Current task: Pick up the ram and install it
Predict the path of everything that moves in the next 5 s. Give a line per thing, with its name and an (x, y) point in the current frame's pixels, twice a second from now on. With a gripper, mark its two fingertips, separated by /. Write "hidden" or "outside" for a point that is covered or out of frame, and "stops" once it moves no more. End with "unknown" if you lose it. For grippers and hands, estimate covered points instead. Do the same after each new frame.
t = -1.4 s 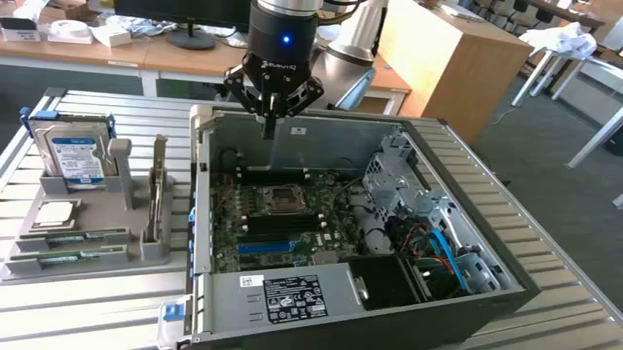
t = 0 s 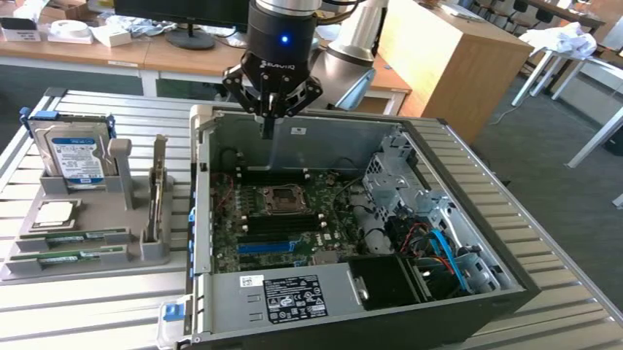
black robot gripper: (265, 138)/(270, 138) (260, 138)/(265, 138) (255, 138)/(260, 138) (250, 137)/(256, 137) (245, 137)/(251, 137) (238, 137)/(244, 137) (230, 136)/(236, 136) (222, 136)/(228, 136) (213, 135)/(219, 135) (204, 135)/(210, 135) (194, 134)/(200, 134)

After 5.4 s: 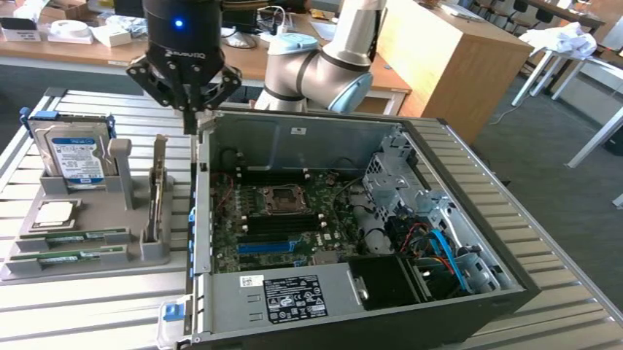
black robot gripper: (187, 134)/(193, 134) (179, 134)/(184, 134) (170, 133)/(176, 133) (162, 133)/(168, 133) (153, 132)/(159, 132) (144, 132)/(150, 132) (135, 131)/(141, 131) (125, 130)/(131, 130) (116, 130)/(122, 130) (106, 129)/(112, 129) (97, 128)/(103, 128)

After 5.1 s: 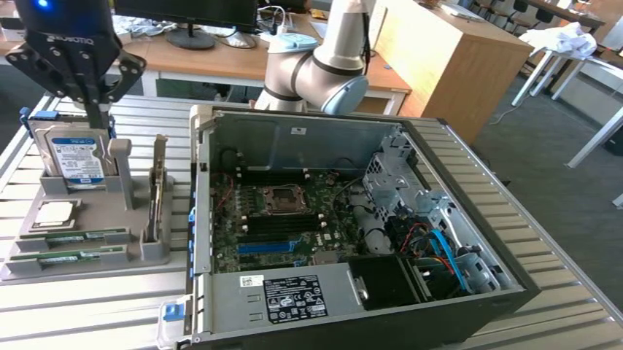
black robot gripper: (95, 128)/(101, 128) (86, 128)/(92, 128) (76, 127)/(82, 127) (66, 126)/(72, 126) (56, 126)/(62, 126) (47, 125)/(53, 125) (45, 125)/(51, 125) (44, 126)/(50, 126) (44, 127)/(50, 127) (41, 130)/(47, 130) (39, 133)/(45, 133)

